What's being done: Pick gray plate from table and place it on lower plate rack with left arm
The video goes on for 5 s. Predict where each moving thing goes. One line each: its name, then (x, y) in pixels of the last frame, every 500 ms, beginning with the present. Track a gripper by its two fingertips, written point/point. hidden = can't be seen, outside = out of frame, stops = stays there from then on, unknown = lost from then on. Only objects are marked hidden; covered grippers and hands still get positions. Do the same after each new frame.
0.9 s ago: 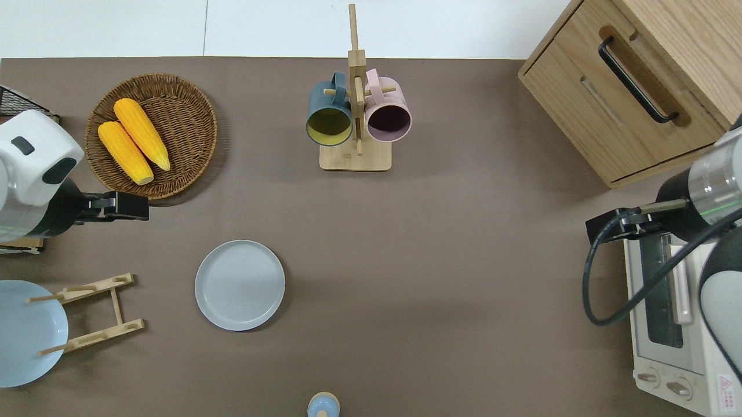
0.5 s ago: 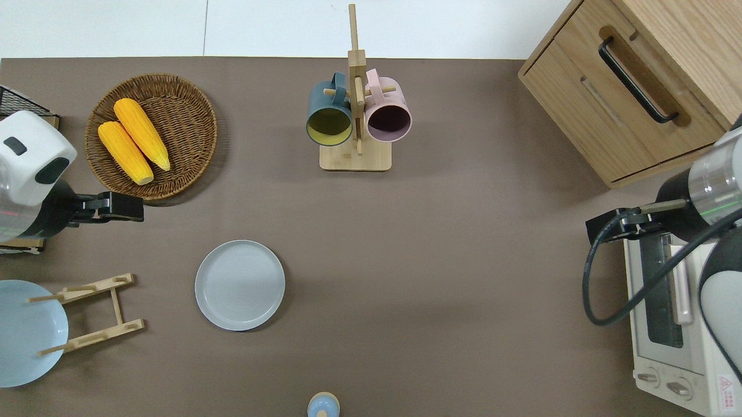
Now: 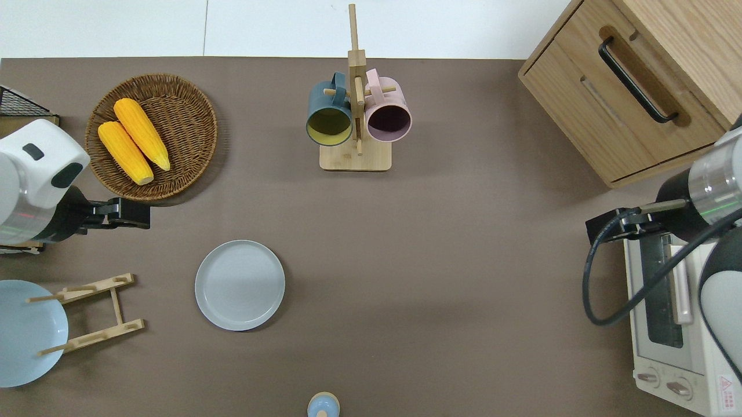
gray plate: (240, 285) (240, 285) (240, 285) (240, 285) (240, 285) (243, 285) (246, 283) (242, 279) (211, 283) (128, 305) (49, 316)
robot's left gripper: (147, 223)/(89, 229) (164, 247)/(112, 254) (179, 275)/(133, 284) (197, 287)/(155, 299) (217, 292)/(179, 304) (213, 297)/(198, 301) (206, 297)/(205, 298) (203, 289)/(201, 290) (171, 291)/(169, 292) (73, 319)/(70, 320) outside

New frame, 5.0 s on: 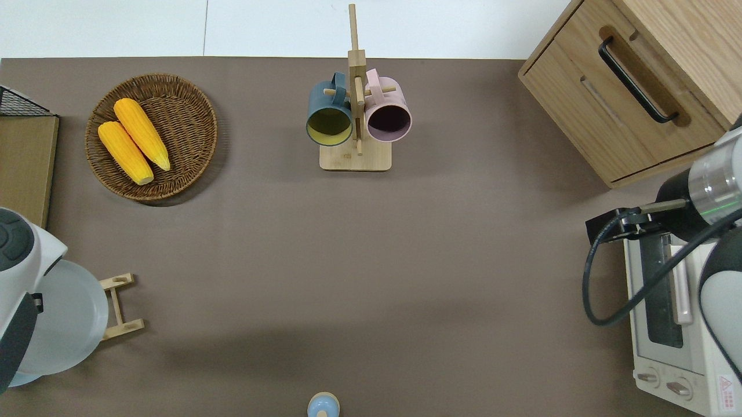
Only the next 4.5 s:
gray plate: (49, 316) (37, 318) (49, 320) (63, 317) (77, 315) (80, 313) stops
robot's left gripper: outside outside outside (14, 328)/(11, 328) (26, 328)/(23, 328) (53, 321)/(21, 331) (76, 315)/(10, 329) (103, 290)/(35, 303) (147, 264)/(86, 274) (127, 230)/(68, 241)

